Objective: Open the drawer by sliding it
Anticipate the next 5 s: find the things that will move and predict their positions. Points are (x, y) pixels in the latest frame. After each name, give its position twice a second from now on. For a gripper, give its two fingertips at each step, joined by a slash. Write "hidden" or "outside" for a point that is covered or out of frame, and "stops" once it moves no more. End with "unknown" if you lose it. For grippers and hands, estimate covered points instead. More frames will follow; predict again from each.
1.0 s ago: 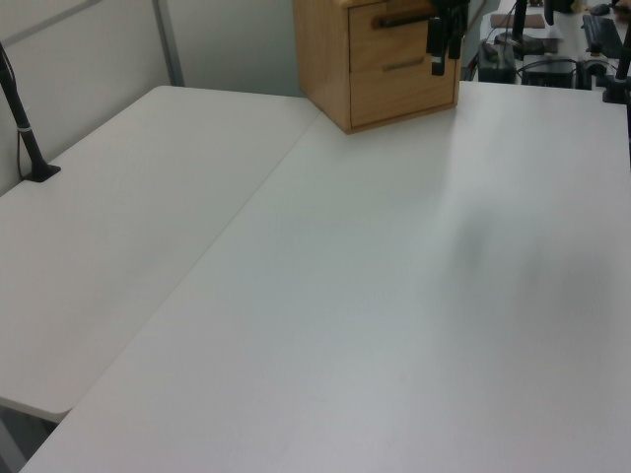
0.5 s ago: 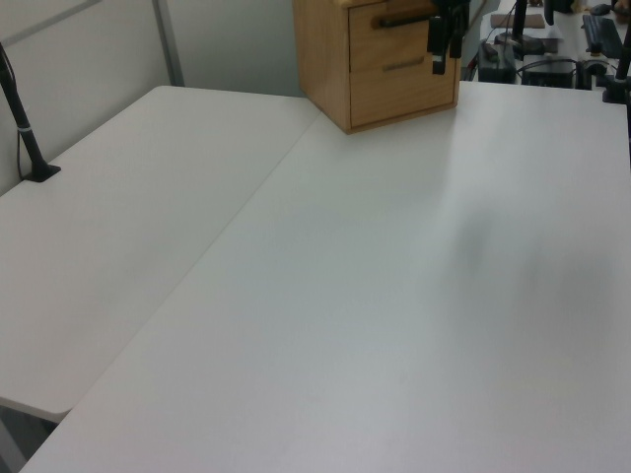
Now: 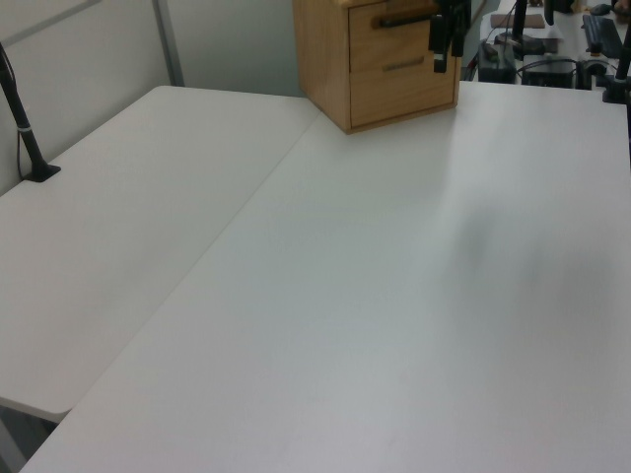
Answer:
wooden drawer with black handle: (388, 24) (388, 24) (388, 24) (388, 24) (388, 24) (388, 24) (388, 24) (390, 24) (402, 30) (420, 40) (442, 50)
gripper: (456, 56)/(440, 71) (455, 55)/(443, 71) (439, 31)/(441, 54) outside/(433, 23) (407, 7)/(411, 40) (407, 9)/(411, 33) (408, 16)/(411, 28) (408, 18)/(410, 25) (421, 25)/(423, 31) (443, 35)/(445, 42) (478, 47)/(481, 52)

